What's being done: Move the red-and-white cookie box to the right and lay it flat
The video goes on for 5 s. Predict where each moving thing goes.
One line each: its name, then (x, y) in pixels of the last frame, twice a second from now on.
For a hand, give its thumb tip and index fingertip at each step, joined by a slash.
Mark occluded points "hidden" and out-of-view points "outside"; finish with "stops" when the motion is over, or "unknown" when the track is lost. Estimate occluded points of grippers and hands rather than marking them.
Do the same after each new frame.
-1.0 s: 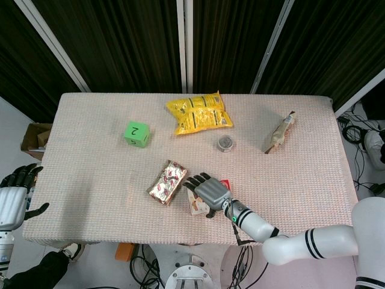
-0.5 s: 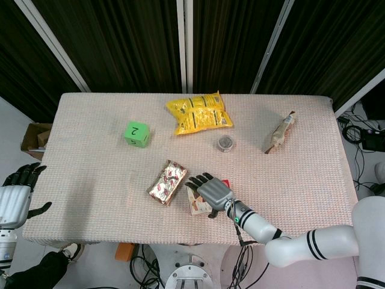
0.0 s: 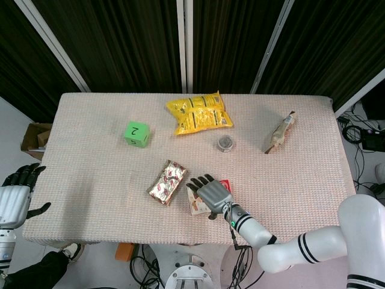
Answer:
red-and-white cookie box: (211, 197) (211, 197) (212, 198) (218, 190) (217, 177) (227, 191) (232, 197) (243, 199) (248, 200) (249, 200) (253, 200)
left robot hand: (50, 204)/(46, 167) (47, 205)/(42, 168) (48, 207)/(43, 171) (48, 208)/(43, 172) (58, 204)/(56, 169) (57, 205)/(54, 170) (61, 205)/(60, 171) (63, 206)/(63, 172) stops
right robot hand: (209, 218)/(186, 184) (201, 219)/(180, 187) (196, 217)/(176, 184) (205, 207)/(188, 169) (213, 191)/(207, 156) (229, 196)/(215, 167) (233, 205)/(218, 176) (246, 209)/(233, 177) (253, 214)/(242, 180) (255, 217)/(245, 177) (260, 220)/(249, 174)

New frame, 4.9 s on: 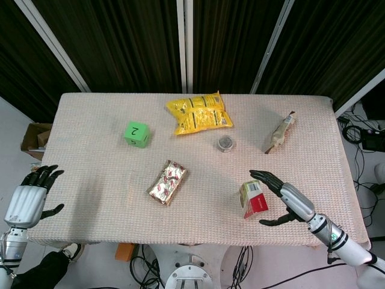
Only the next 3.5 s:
red-and-white cookie box: (253, 200) (253, 200) (253, 200) (253, 200) (253, 197) (236, 189) (227, 169) (240, 182)
right robot hand: (259, 222)/(250, 175) (262, 215)/(242, 172) (261, 217)/(236, 178) (256, 215)/(232, 177) (258, 212)/(235, 173) (242, 206)/(223, 164) (239, 185)/(237, 151) (256, 194)/(250, 163)

